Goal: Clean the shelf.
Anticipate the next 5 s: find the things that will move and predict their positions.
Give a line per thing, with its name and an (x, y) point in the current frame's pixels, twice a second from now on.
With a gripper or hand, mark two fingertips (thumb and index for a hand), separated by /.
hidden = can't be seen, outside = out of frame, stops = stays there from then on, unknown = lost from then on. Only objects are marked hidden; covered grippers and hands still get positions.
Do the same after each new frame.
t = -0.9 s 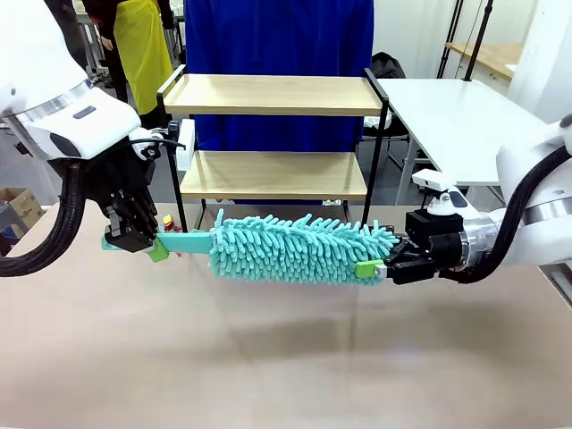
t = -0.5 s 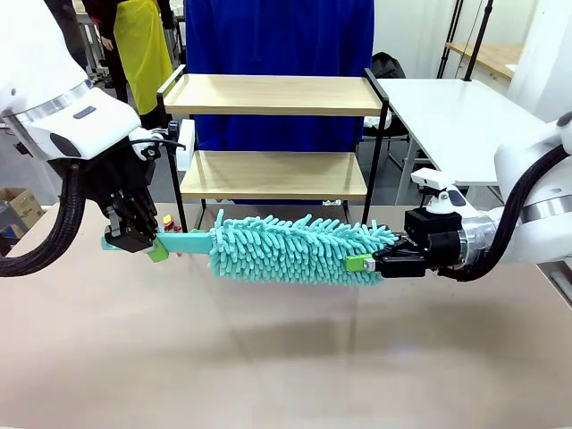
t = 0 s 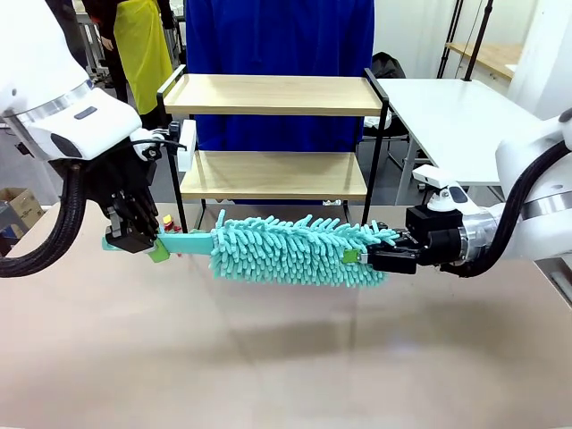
turquoise microfiber duster: (265, 248) (265, 248) (265, 249) (265, 249) (294, 194) (393, 72) (483, 74) (512, 112) (505, 150) (503, 153) (502, 154)
robot's left gripper: (161, 258)/(162, 252) (155, 267)/(162, 232) (126, 214)/(136, 185) (31, 208)/(57, 175) stops
robot's right gripper: (324, 264)/(326, 269) (324, 265)/(326, 270) (324, 266)/(326, 270) (324, 266)/(326, 270) (341, 217)/(342, 222) (428, 79)/(426, 82) (541, 68)/(534, 69) (542, 132)/(535, 132) (519, 162)/(512, 162) (526, 165)/(519, 165) (526, 164)/(519, 165)

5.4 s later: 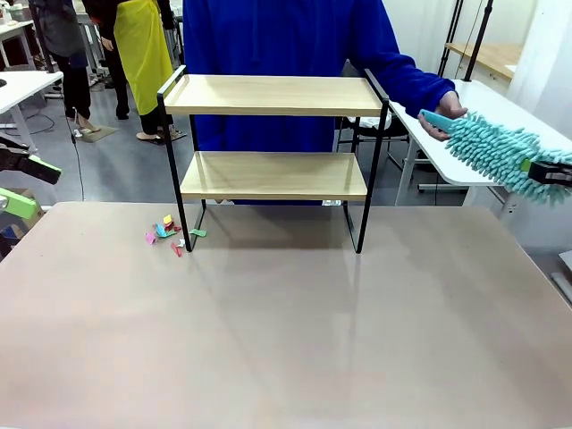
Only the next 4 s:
turquoise microfiber duster: (501, 154) (502, 153) (502, 153) (502, 152) (505, 152) (508, 151) (492, 118) (362, 181) hidden
human hand: (467, 111)/(448, 138) (464, 114)/(446, 137) (461, 116)/(444, 136) (459, 119)/(442, 135) (461, 119)/(446, 135) (464, 120)/(449, 136) (430, 128)/(421, 149) (362, 156)/(366, 157) outside
robot's right gripper: (526, 164)/(519, 165) (541, 164)/(510, 166) (547, 167)/(508, 167) outside/(550, 111) outside stops

